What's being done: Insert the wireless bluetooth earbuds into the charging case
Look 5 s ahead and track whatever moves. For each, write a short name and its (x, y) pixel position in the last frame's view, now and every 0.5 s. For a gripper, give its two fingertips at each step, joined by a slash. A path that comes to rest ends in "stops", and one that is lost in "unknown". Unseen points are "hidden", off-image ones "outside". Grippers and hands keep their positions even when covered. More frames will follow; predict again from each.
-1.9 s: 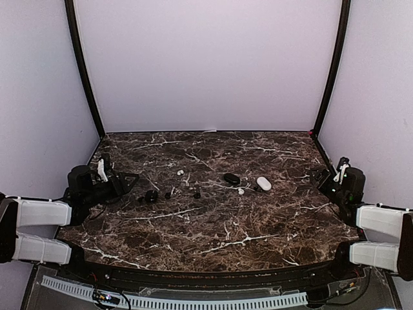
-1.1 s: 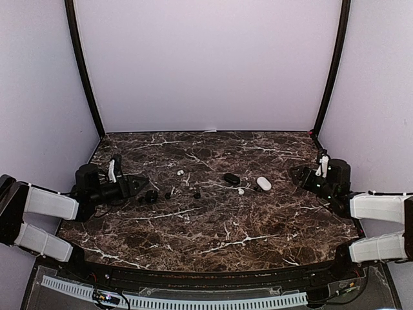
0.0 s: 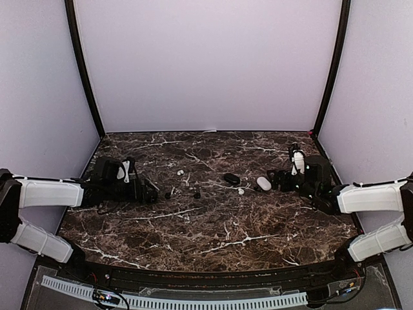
robot's left gripper: (137, 191)/(154, 189) (144, 197)/(161, 194) (153, 201)/(167, 197) (150, 195)/(168, 193) (153, 193)/(172, 192) (145, 184)/(166, 179) (139, 191)/(155, 187) (141, 190)/(160, 185) (143, 195)/(160, 190) (145, 193)/(160, 190) (160, 183)/(175, 186)

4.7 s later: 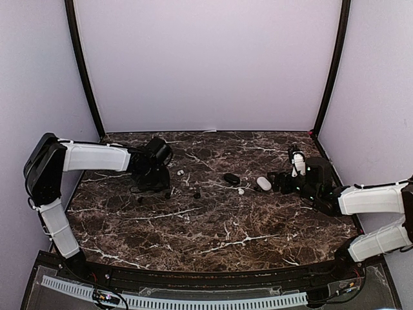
round black charging case: hidden hidden (201, 210) (204, 219) (210, 233) (210, 233) hidden hidden hidden hidden hidden
robot's left gripper: (150, 188)/(165, 186) (178, 197)/(192, 204) (199, 209)/(208, 216) (198, 214)/(209, 221) (193, 211)/(210, 224) (198, 217)/(217, 231) (194, 227)/(217, 235) (205, 238)/(232, 233) (201, 237)/(228, 231) (197, 232)/(220, 228) (199, 231)/(217, 228)
robot's right gripper: (268, 174)/(286, 171) (266, 173)/(284, 169) (267, 187)/(282, 180) (261, 187)/(275, 179) stops

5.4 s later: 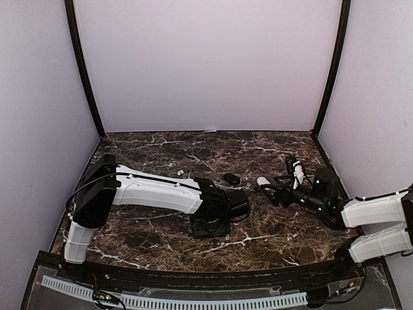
round black charging case: hidden hidden hidden (203, 218) (207, 223) (211, 226) (212, 227) (214, 228) (222, 228) (225, 226) (224, 223)
robot's left gripper: (198, 232)/(218, 229) (198, 230)/(217, 230) (186, 213)/(201, 218) (200, 216)/(208, 224) (209, 222)/(209, 230) (212, 225)/(211, 233) (212, 226)/(211, 233) (212, 225)/(210, 236) (194, 203)/(199, 222) (185, 197)/(191, 220) (196, 209)/(201, 228)
robot's right gripper: (261, 187)/(274, 179) (261, 187)/(274, 179) (261, 187)/(274, 178) (264, 192)/(274, 178) (235, 231)/(234, 202) (219, 236)/(215, 213) (212, 237)/(207, 223) (210, 236)/(207, 229) (221, 240)/(219, 232) (228, 227)/(228, 220) (227, 229)/(227, 223)

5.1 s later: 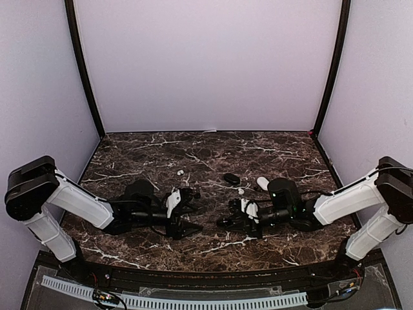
round black charging case: (224, 222) (222, 224) (221, 226) (221, 227) (221, 228) (221, 229) stops
robot's left gripper: (197, 209)/(202, 228) (204, 216)/(208, 234) (208, 218)/(211, 231) (213, 223)/(215, 233) (215, 226)/(216, 234) (215, 229)/(216, 235) (215, 230)/(216, 235) (215, 231)/(216, 236) (216, 233)/(216, 239) (215, 232)/(216, 237) (216, 235)/(216, 241)
robot's right gripper: (226, 229)/(226, 222) (225, 229)/(225, 223) (223, 232)/(223, 226) (220, 234)/(220, 228) (220, 234)/(220, 227) (220, 237)/(221, 221) (225, 231)/(227, 214) (226, 235)/(226, 218) (223, 237)/(223, 221) (225, 232)/(227, 216) (229, 223)/(232, 207)

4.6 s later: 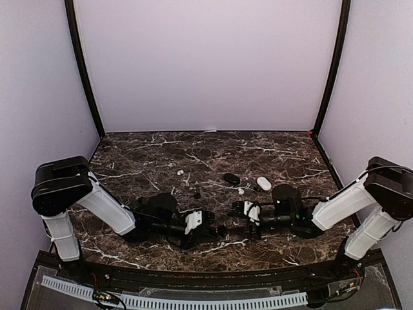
round black charging case: (220, 231) (219, 231) (219, 232) (219, 235) (220, 238) (221, 238) (221, 235) (220, 232) (220, 230) (220, 230) (213, 216)
robot's left gripper: (215, 233)/(215, 238) (216, 235)/(216, 241) (214, 229)/(214, 235) (215, 234)/(215, 240) (216, 237)/(216, 243) (217, 239)/(216, 245) (215, 235)/(215, 241) (215, 233)/(215, 239) (214, 232)/(214, 237) (214, 231)/(214, 236) (206, 221)/(206, 226)
robot's right gripper: (227, 230)/(228, 214) (229, 223)/(232, 208) (227, 237)/(227, 220) (219, 244)/(218, 227) (221, 245)/(219, 228) (226, 236)/(225, 219) (227, 236)/(225, 219) (226, 236)/(225, 219) (227, 234)/(226, 217) (228, 233)/(228, 215) (234, 212)/(241, 195)

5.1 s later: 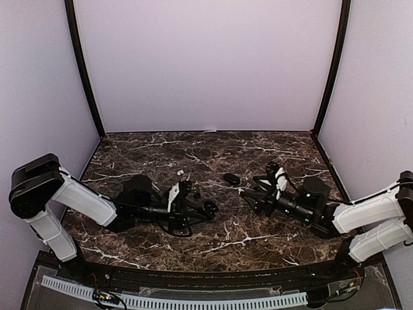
round black charging case: (209, 209) (194, 183) (172, 172) (148, 162) (136, 154) (128, 145) stops
robot's left gripper: (204, 213)/(205, 218) (191, 186)/(192, 188) (171, 179)/(173, 180) (145, 165)/(147, 164) (137, 161)/(139, 160) (128, 150)/(130, 149) stops
robot's right gripper: (241, 194)/(254, 178) (244, 179)/(265, 172) (226, 197)/(244, 189) (170, 206)/(189, 195) (137, 208)/(154, 196) (134, 205)/(151, 193) (134, 202)/(149, 192) (142, 199)/(149, 195) (165, 209)/(171, 204) (144, 212)/(155, 203) (133, 210)/(147, 200)

